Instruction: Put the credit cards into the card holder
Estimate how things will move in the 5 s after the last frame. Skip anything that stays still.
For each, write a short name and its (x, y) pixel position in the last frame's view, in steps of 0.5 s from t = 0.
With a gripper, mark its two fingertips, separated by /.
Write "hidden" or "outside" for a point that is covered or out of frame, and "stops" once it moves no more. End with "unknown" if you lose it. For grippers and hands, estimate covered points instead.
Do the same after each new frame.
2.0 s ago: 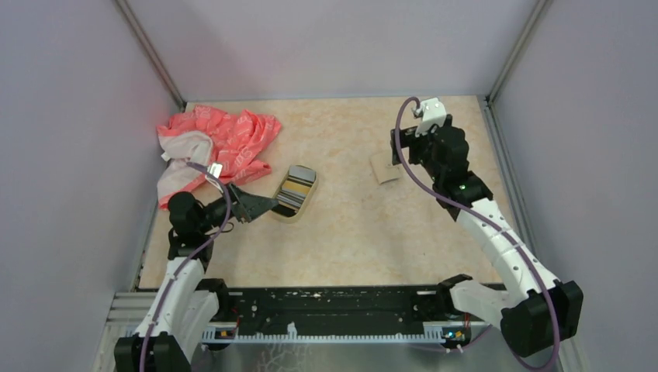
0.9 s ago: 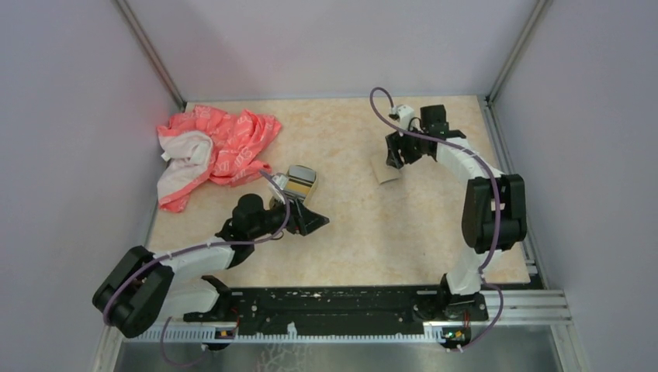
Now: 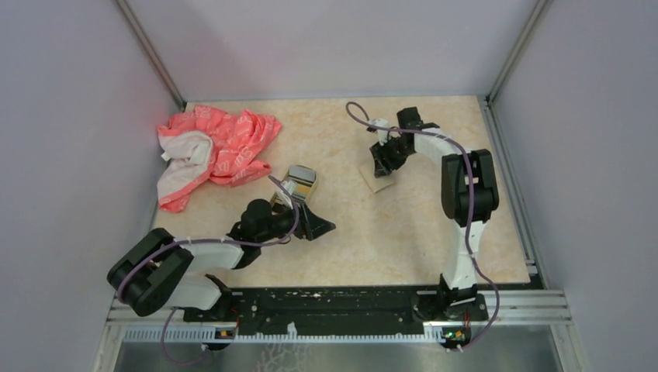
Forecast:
beige card holder with blue lining: (376, 177) (363, 214) (364, 215) (364, 217) (365, 220) (362, 224) (358, 229) stops
robot's left gripper: (324, 221)/(335, 226) (327, 235)/(337, 237) (335, 226)/(345, 223) (344, 220)/(354, 215) (348, 218)/(355, 214) (348, 217)/(351, 215) (348, 218)/(351, 217) (348, 219)/(351, 218) (346, 221)/(348, 221) (338, 226)/(350, 223) (333, 234)/(348, 233)
robot's right gripper: (375, 176)/(382, 170) (368, 213)/(374, 198) (366, 217)/(365, 204) (364, 218)/(364, 207) (363, 210)/(363, 209) (360, 223)/(360, 223) (362, 231)/(360, 219) (364, 231)/(362, 222) (361, 226)/(361, 226) (364, 221)/(364, 221) (363, 219)/(363, 219)

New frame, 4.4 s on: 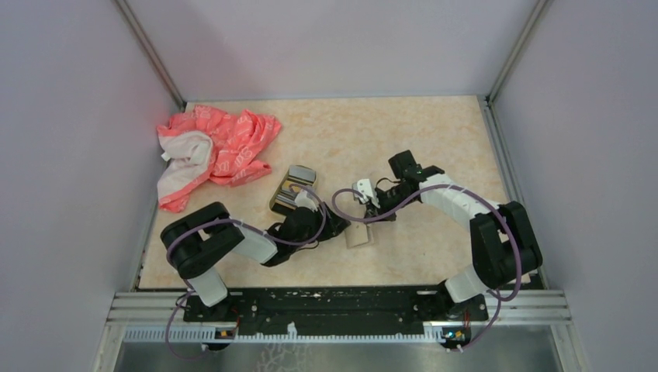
robot's left gripper: (340, 225)/(349, 222) (333, 233)/(349, 232) (331, 232)/(344, 233) (323, 229)/(335, 229) (323, 229)/(333, 230) (339, 230)/(349, 232) (346, 229)/(355, 230) (335, 219)/(343, 220) (345, 230)/(350, 231) (344, 231)/(350, 232) (333, 233)/(342, 235)
robot's right gripper: (364, 221)/(364, 221) (363, 219)/(363, 219) (364, 219)/(364, 218) (365, 218)/(365, 217) (365, 217)/(365, 217) (366, 212)/(366, 212) (366, 212)/(366, 212) (366, 212)/(366, 212) (369, 211)/(369, 208) (370, 214)/(369, 203) (365, 230)/(363, 222)

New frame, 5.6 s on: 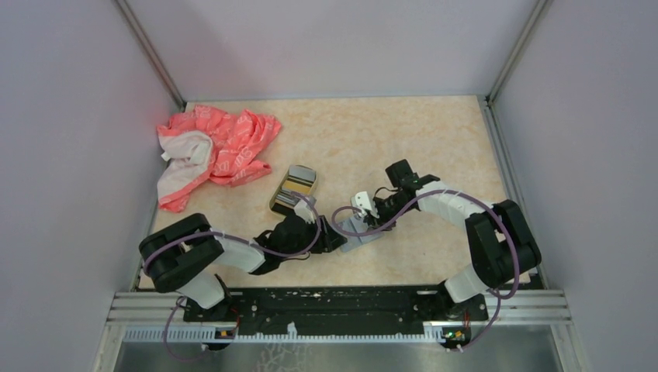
robot's left gripper: (337, 240)/(346, 239) (341, 240)/(348, 240) (343, 239)/(350, 239) (346, 237)/(352, 237) (347, 236)/(353, 237) (347, 236)/(353, 237) (346, 237)/(352, 238) (335, 230)/(340, 230) (334, 228)/(335, 228) (351, 224)/(352, 225) (325, 236)/(333, 236)
robot's right gripper: (366, 231)/(364, 223) (366, 232)/(364, 223) (366, 246)/(359, 227) (358, 245)/(350, 223) (358, 253)/(348, 223) (356, 248)/(349, 223) (354, 240)/(350, 224) (355, 239)/(351, 224) (355, 238)/(352, 224) (360, 231)/(357, 214) (353, 239)/(348, 218)

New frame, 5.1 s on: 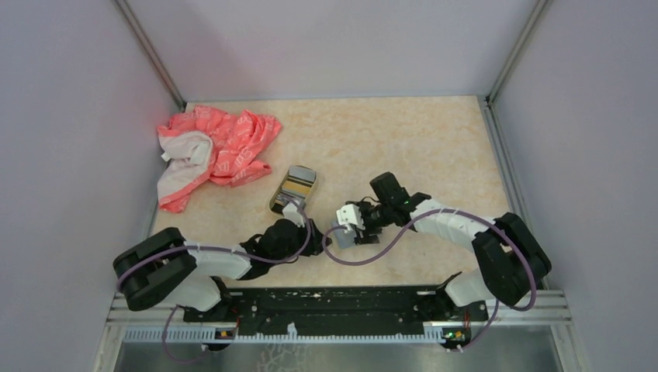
robot's left gripper: (323, 239)/(331, 239) (332, 234)/(339, 234) (336, 236)/(341, 236) (336, 234)/(341, 234) (335, 234)/(342, 234) (335, 235)/(342, 234) (338, 235)/(344, 235) (344, 232)/(350, 232) stops
robot's right gripper: (353, 240)/(348, 219) (356, 234)/(353, 224) (355, 233)/(354, 231) (353, 234)/(353, 233) (353, 233)/(353, 233) (353, 233)/(353, 233) (354, 237)/(353, 230) (357, 241)/(351, 216) stops

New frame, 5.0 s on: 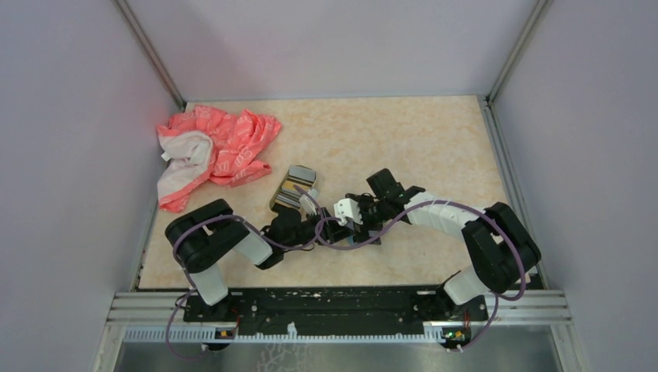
robot's left gripper: (348, 231)/(353, 231) (352, 230)/(356, 229) (367, 220)/(371, 219) (373, 216)/(378, 216) (361, 203)/(367, 204) (298, 185)/(319, 192) (284, 200)/(302, 193) (290, 186)/(301, 175) (296, 179)/(311, 164) (266, 178)/(282, 175) (276, 173)/(281, 174)
robot's right gripper: (357, 242)/(352, 214) (363, 238)/(359, 209) (373, 223)/(373, 194) (377, 215)/(377, 191) (376, 214)/(376, 214) (376, 218)/(374, 207) (364, 206)/(364, 174) (360, 206)/(364, 177) (359, 205)/(364, 176) (357, 208)/(362, 183) (357, 209)/(361, 183)

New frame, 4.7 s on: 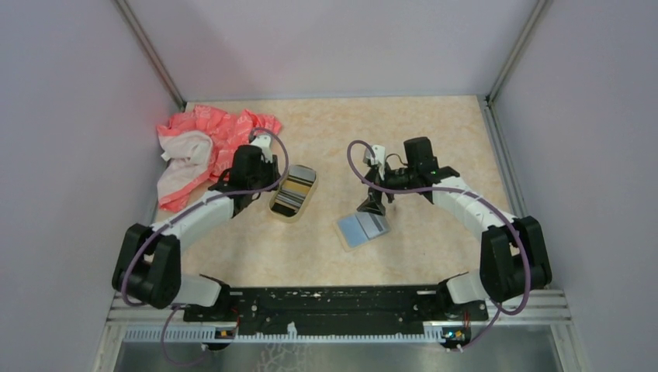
oval tray of credit cards: (294, 192) (294, 192) (295, 193) (300, 196) (308, 199) (313, 200) stops
robot's left gripper: (272, 176)/(278, 177) (281, 176)/(288, 178) (287, 178)/(287, 178) (297, 181)/(297, 181) (308, 185)/(308, 185) (316, 182)/(316, 182) (309, 179)/(314, 182) (297, 193)/(300, 194) (318, 192)/(318, 192) stops
robot's right gripper: (357, 208)/(361, 183) (357, 209)/(361, 183) (356, 209)/(360, 184) (355, 210)/(359, 184) (351, 202)/(359, 180) (336, 183)/(346, 172) (333, 185)/(342, 178) (329, 191)/(337, 185) (330, 191)/(336, 186) (327, 188)/(333, 184) (325, 191)/(332, 187)

